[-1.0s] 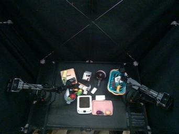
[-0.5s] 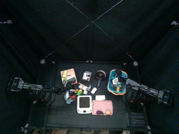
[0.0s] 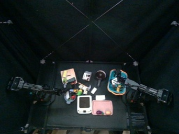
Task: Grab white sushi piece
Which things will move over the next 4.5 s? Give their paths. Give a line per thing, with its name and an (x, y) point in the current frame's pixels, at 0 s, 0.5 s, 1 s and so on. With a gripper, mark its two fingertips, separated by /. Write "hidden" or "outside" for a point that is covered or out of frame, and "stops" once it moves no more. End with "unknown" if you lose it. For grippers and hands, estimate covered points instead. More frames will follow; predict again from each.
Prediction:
robot's left gripper: (76, 89)/(77, 95) (76, 89)/(77, 95) (76, 92)/(75, 98) (77, 93)/(76, 99) (75, 92)/(74, 99) (73, 92)/(72, 98) stops
robot's right gripper: (109, 81)/(113, 80) (108, 81)/(112, 79) (106, 82)/(111, 80) (101, 86)/(104, 83) (95, 89)/(97, 84) (86, 92)/(89, 87) (84, 91)/(86, 86) (83, 93)/(85, 87) stops

